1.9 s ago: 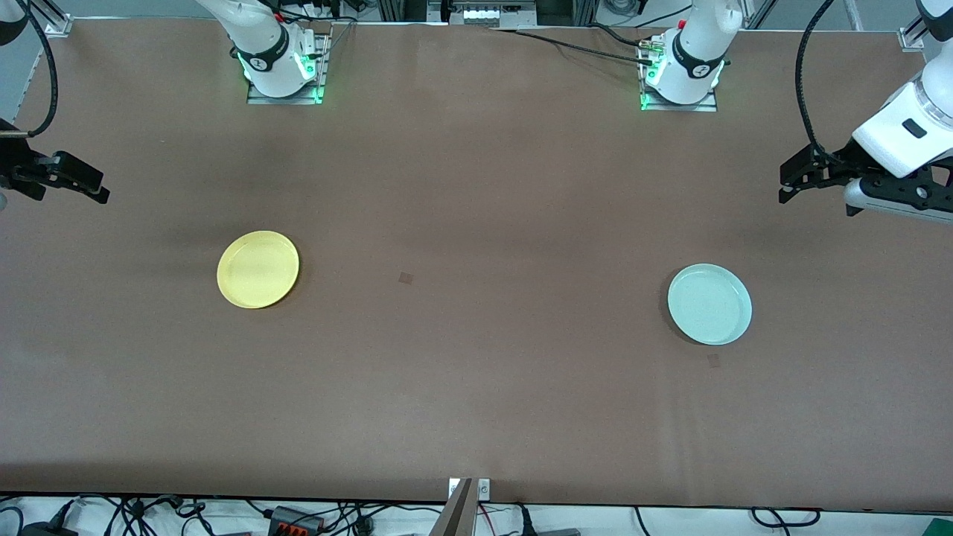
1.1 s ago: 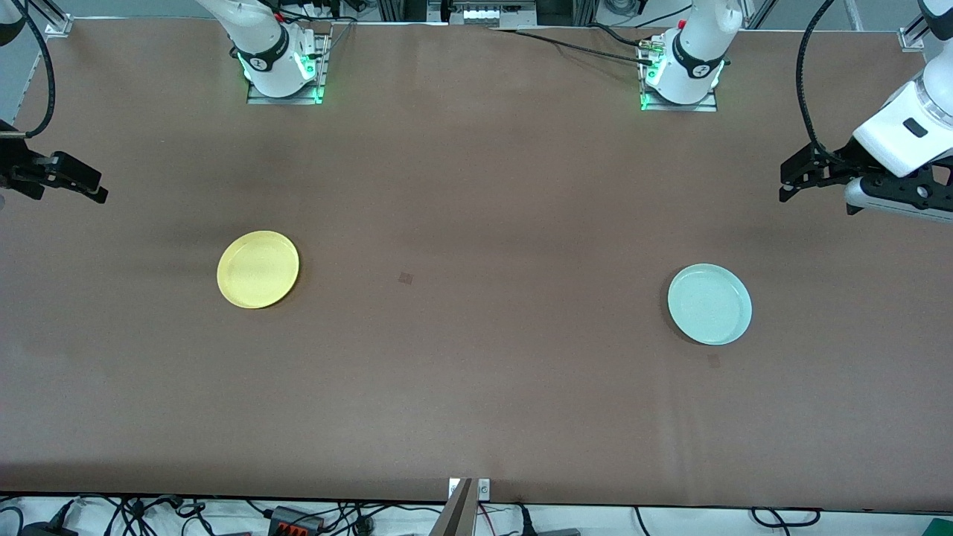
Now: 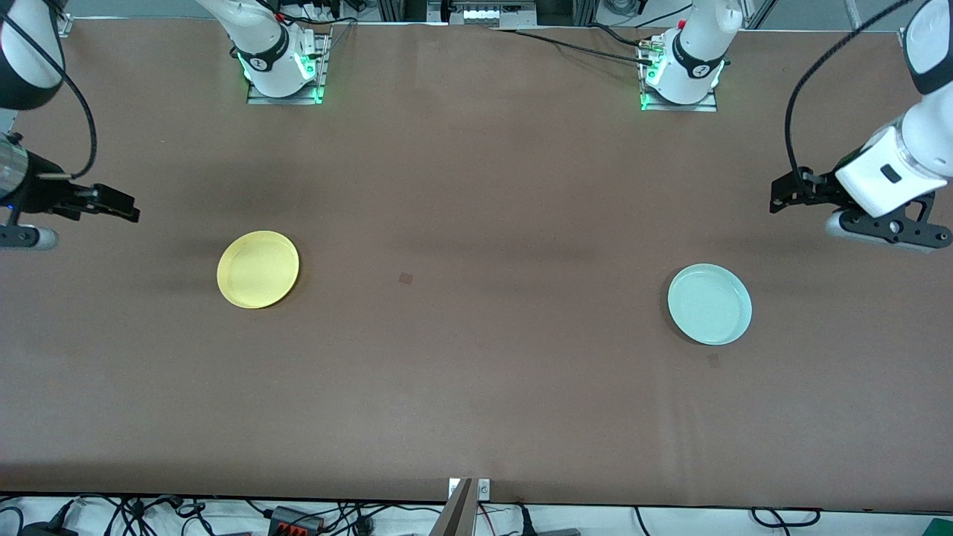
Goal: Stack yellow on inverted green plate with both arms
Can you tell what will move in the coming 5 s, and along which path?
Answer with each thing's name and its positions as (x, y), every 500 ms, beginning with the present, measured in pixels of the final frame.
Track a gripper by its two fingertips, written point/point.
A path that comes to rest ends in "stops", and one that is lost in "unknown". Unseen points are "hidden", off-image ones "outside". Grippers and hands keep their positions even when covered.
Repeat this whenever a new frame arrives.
yellow plate: (258, 270) (258, 270) (258, 270) (258, 270) (258, 270) (258, 270) (258, 270) (260, 270) (253, 273) (265, 274) (302, 270)
pale green plate: (709, 304) (709, 304) (709, 304) (709, 304) (709, 304) (706, 307) (696, 305) (657, 299) (600, 287) (565, 271) (547, 258)
robot's left gripper: (773, 208)/(830, 219) (776, 270)/(823, 275) (753, 301)/(792, 302) (730, 305)/(762, 309) (738, 307)/(750, 310) (742, 313)/(743, 314) (750, 312)/(751, 313) (696, 301)/(697, 301) (630, 282)/(632, 283) (581, 256)/(581, 255) (561, 241)/(567, 238)
robot's right gripper: (82, 216)/(135, 217) (178, 244)/(224, 243) (176, 253)/(219, 255) (188, 258)/(226, 263) (193, 259)/(227, 265) (205, 260)/(231, 264) (218, 260)/(232, 263) (225, 261)/(227, 261) (209, 264)/(210, 264) (217, 267)/(218, 267) (259, 263)/(261, 263)

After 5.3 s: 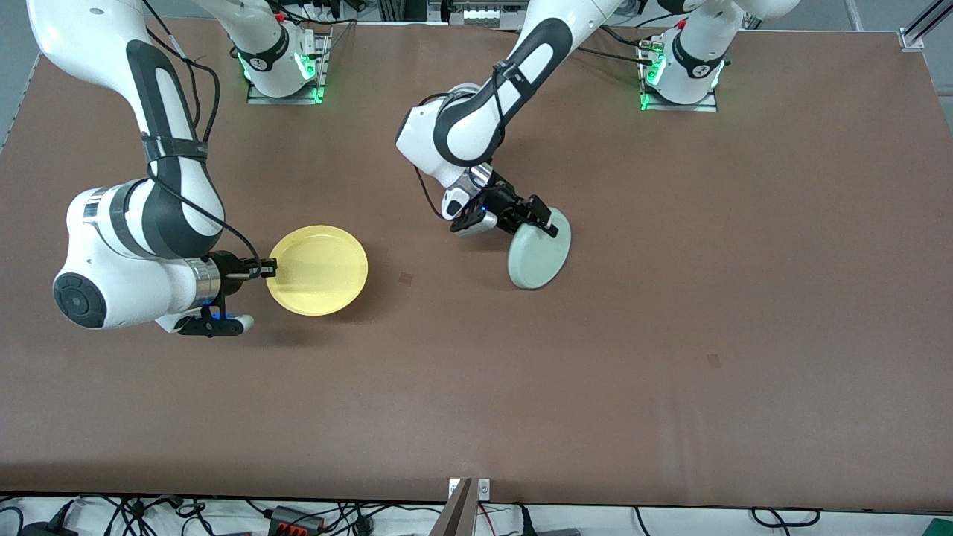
yellow plate: (317, 270) (325, 266) (352, 261) (410, 255) (496, 256) (531, 264) (546, 265) stops
pale green plate: (539, 249) (538, 267) (546, 274) stops
robot's left gripper: (538, 239)/(555, 234) (502, 252)/(540, 247) (517, 269)/(560, 264) (635, 296)/(685, 299) (710, 259)/(768, 264) (757, 210)/(817, 224) (769, 199)/(826, 212) (765, 195)/(823, 204) stops
robot's right gripper: (271, 263)/(272, 263) (279, 260)/(280, 260) (303, 256)/(304, 256) (364, 248)/(366, 248) (455, 246)/(457, 246) (497, 248)/(498, 248) (509, 250)/(510, 250) (514, 248)/(515, 248) (481, 254)/(506, 263) (342, 273)/(388, 283) (196, 290)/(246, 303)

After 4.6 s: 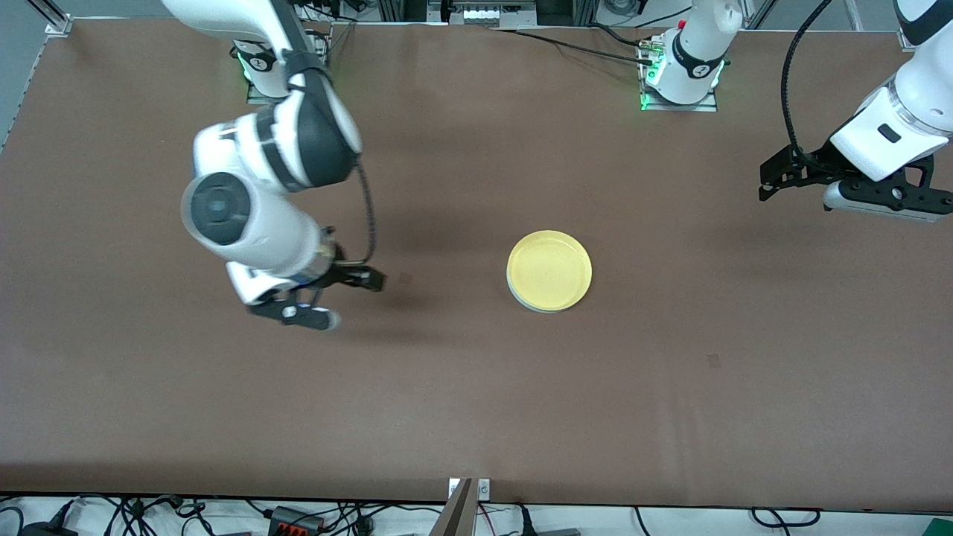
robot's left gripper: (763, 196)/(821, 206) (764, 196)/(822, 206) (749, 196)/(808, 207) (744, 202)/(802, 213) (760, 204)/(819, 214) stops
robot's right gripper: (327, 275)/(374, 286) (188, 290)/(239, 304) (91, 272)/(146, 286) (6, 240)/(67, 248) (28, 222)/(86, 229) (39, 205)/(97, 211) (40, 204)/(98, 210) (41, 203)/(99, 208) (46, 197)/(103, 202) stops

